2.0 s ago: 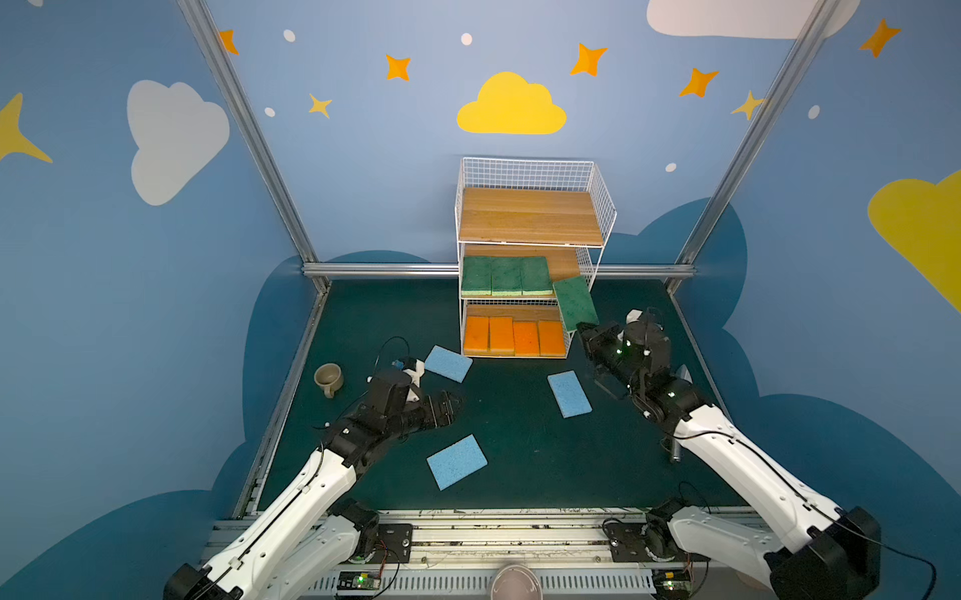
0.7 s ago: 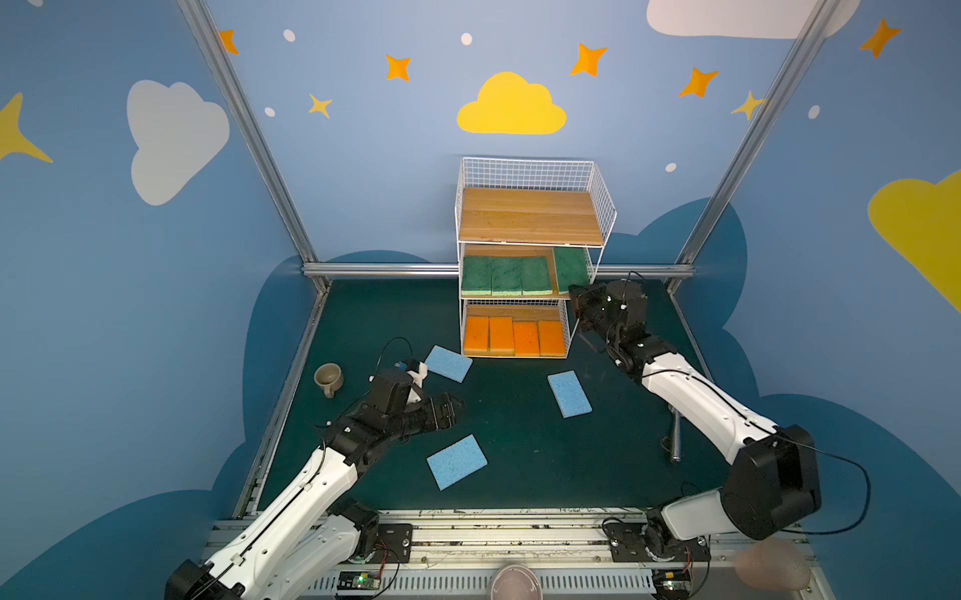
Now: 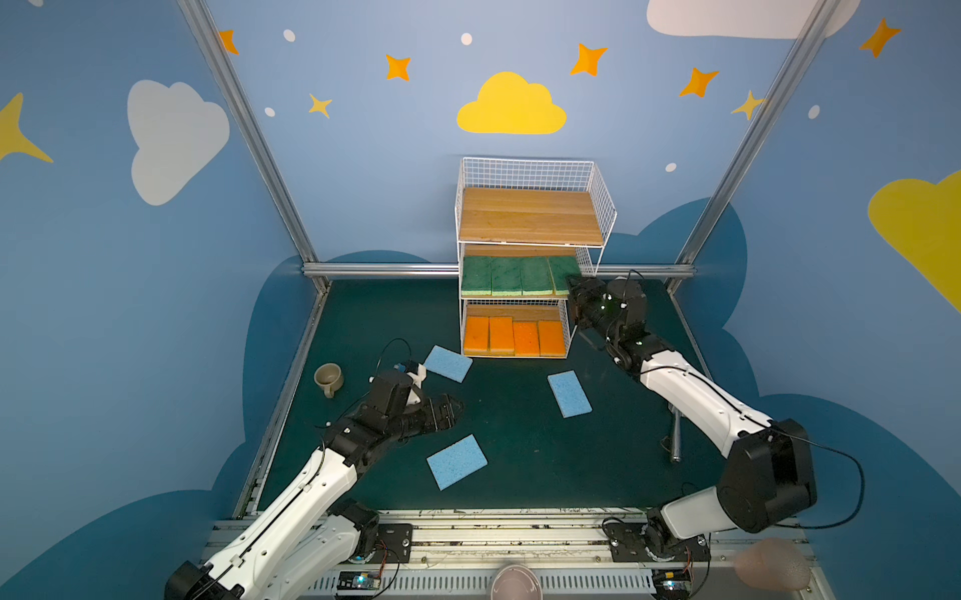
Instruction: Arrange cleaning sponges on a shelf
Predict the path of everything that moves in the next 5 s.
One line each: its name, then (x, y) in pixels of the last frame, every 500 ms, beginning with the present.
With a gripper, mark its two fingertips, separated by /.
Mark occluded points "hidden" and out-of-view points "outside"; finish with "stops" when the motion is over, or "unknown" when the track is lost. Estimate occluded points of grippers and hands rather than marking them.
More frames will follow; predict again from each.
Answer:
blue sponge: (456, 462) (456, 462) (456, 462) (456, 462) (456, 462) (471, 417) (506, 343) (550, 267) (593, 190) (592, 184) (592, 177)
left gripper: (463, 403)/(459, 417) (450, 432)/(449, 442) (443, 442)/(441, 454) (441, 439)/(440, 453) (440, 435)/(438, 449) (437, 412)/(437, 429) (437, 397)/(437, 415) (440, 392)/(440, 410) stops
right gripper: (569, 279)/(571, 300) (551, 313)/(558, 328) (495, 403)/(501, 411) (470, 440)/(476, 449) (472, 444)/(477, 452) (493, 408)/(496, 415) (525, 348)/(528, 354) (558, 285)/(561, 293) (592, 222)/(595, 231) (594, 213)/(597, 222) (597, 204)/(598, 213)

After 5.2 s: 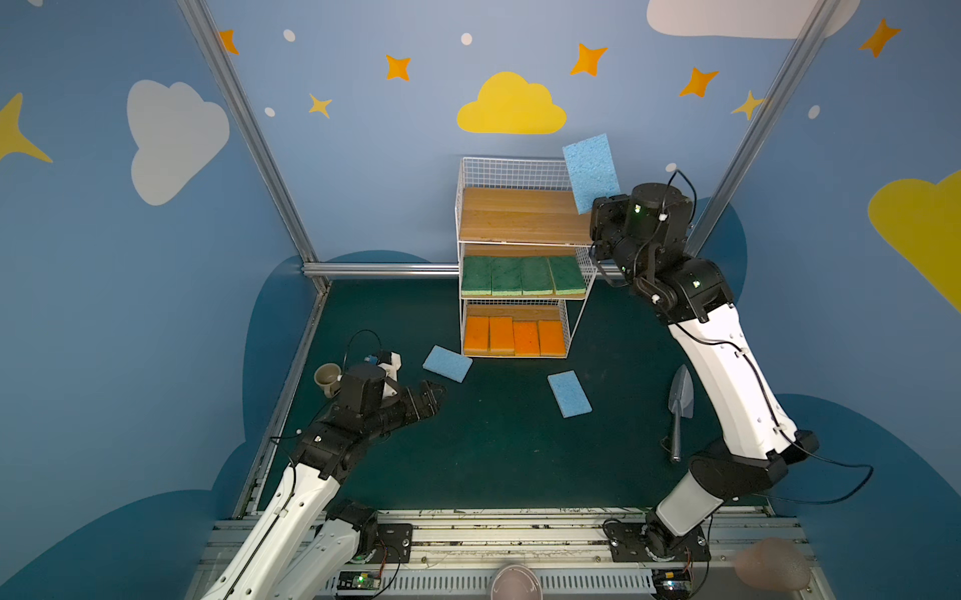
blue sponge: (592, 174) (583, 188) (576, 207) stops
blue sponge: (447, 363) (447, 363) (447, 363) (447, 363) (447, 363) (447, 363) (447, 363) (449, 365) (454, 368) (468, 379) (481, 377)
left gripper: (443, 387)/(443, 405) (444, 387)/(444, 405) (444, 386)/(444, 404) (440, 383)/(440, 400) (458, 378)/(455, 393) (429, 346)/(425, 357) (435, 337)/(426, 346) (436, 347)/(429, 357) (439, 358)/(434, 367) (451, 368)/(447, 376) (462, 367)/(459, 375)
right gripper: (598, 201)/(599, 210) (589, 206)/(589, 217) (583, 214)/(582, 229) (585, 205)/(586, 238) (586, 270)/(593, 294) (550, 352)/(557, 366) (550, 352)/(557, 366) (553, 352)/(560, 366) (554, 355)/(561, 369) (548, 371)/(558, 382) (523, 375)/(532, 385)

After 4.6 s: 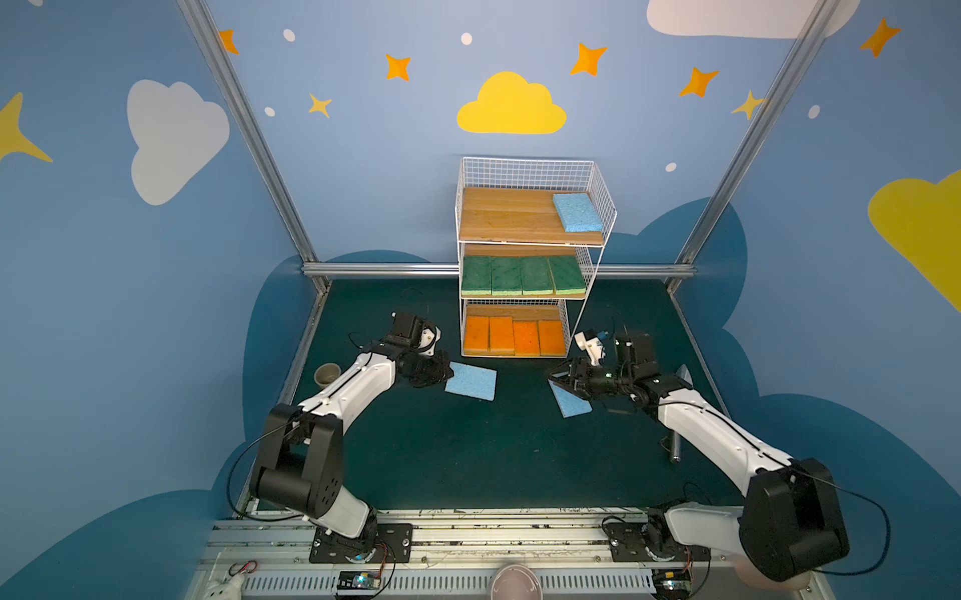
blue sponge: (471, 381) (483, 376) (489, 372) (491, 371) (517, 324) (530, 261) (532, 192) (535, 201) (538, 209) (541, 217) (542, 223)
left gripper: (453, 371)/(451, 378) (464, 367)/(461, 374) (469, 363)/(466, 371) (477, 359)/(468, 372) (460, 366)/(454, 381) (450, 374)/(446, 391) (446, 382)/(443, 399) stops
right gripper: (547, 375)/(557, 385) (517, 375)/(525, 385) (508, 370)/(515, 379) (510, 369)/(514, 375) (536, 334)/(540, 341) (543, 278)/(546, 287) (535, 211)/(536, 222) (537, 211)/(537, 226) (540, 211)/(537, 229) (542, 212)/(538, 235) (546, 218)/(544, 250)

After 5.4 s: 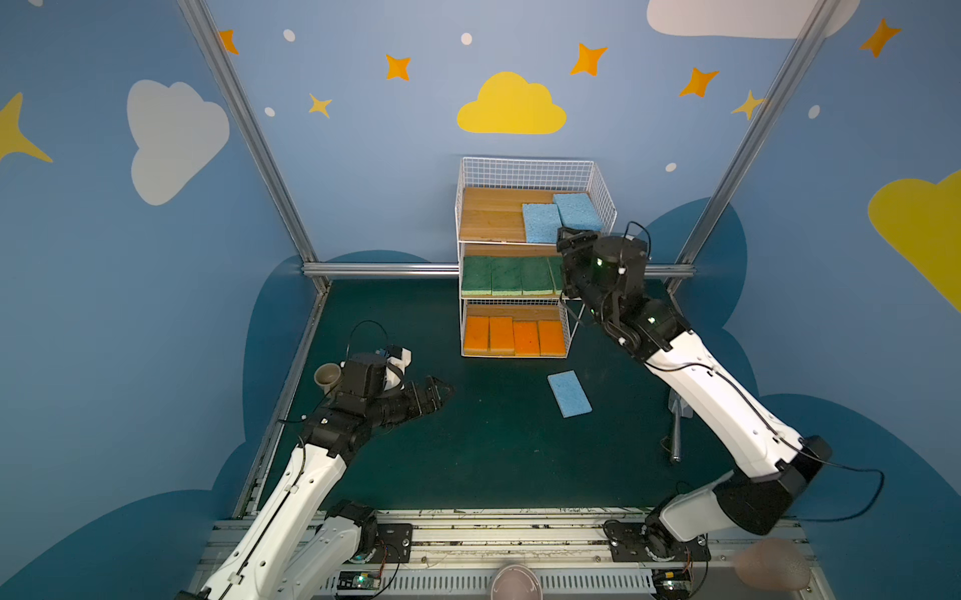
blue sponge: (569, 393) (569, 393) (569, 393) (568, 393) (567, 393) (569, 392) (585, 355) (583, 284) (538, 203) (506, 187) (503, 193)
left gripper: (452, 384)/(449, 400) (477, 383)/(475, 398) (490, 382)/(488, 396) (491, 383)/(490, 396) (491, 384)/(490, 397) (486, 380)/(484, 396) (473, 370)/(473, 388) (453, 346)/(453, 367) (428, 332)/(428, 354) (418, 339)/(417, 360) (420, 348)/(417, 366)
right gripper: (560, 231)/(562, 262) (583, 340)/(586, 363) (586, 402)/(591, 420) (576, 409)/(582, 425) (575, 406)/(580, 418) (580, 404)/(583, 412) (597, 376)/(600, 384) (595, 313)/(599, 322) (543, 235)/(547, 244) (505, 216)/(508, 226) (500, 219)/(502, 229)

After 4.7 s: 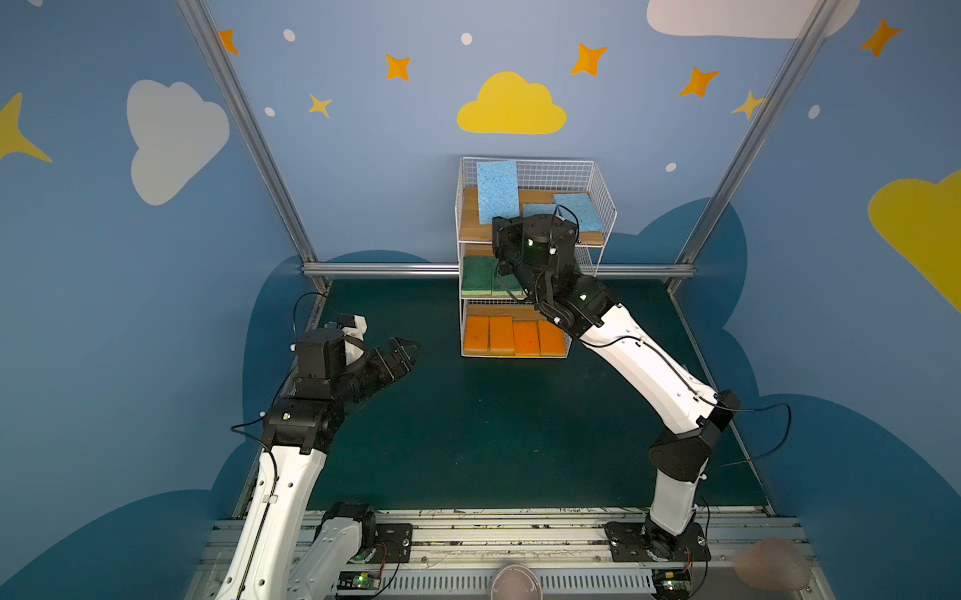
blue sponge: (499, 192) (505, 202) (508, 216) stops
right gripper: (497, 219)/(499, 229) (502, 218)/(503, 231) (503, 214)/(504, 238) (518, 222)/(520, 255) (558, 251)/(563, 280) (552, 247)/(558, 270) (535, 234)/(540, 250) (518, 222)/(522, 231) (523, 213)/(529, 228) (557, 217)/(571, 251) (599, 321)/(603, 349)

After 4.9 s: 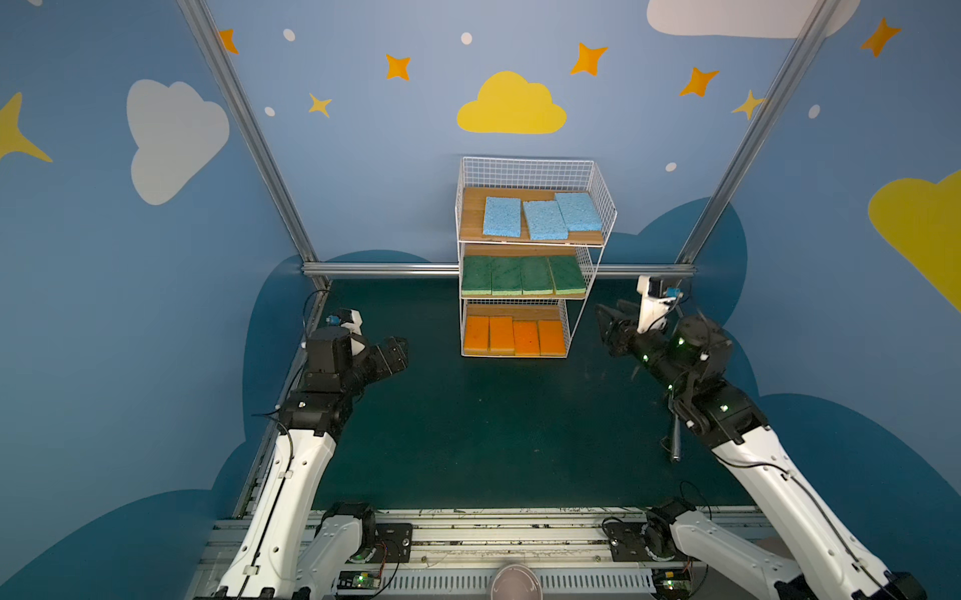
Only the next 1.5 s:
left gripper: (407, 340)/(407, 364) (410, 364)/(411, 387) stops
right gripper: (598, 307)/(604, 337) (604, 375)/(602, 396) (613, 379)/(613, 400) (613, 375)/(613, 394)

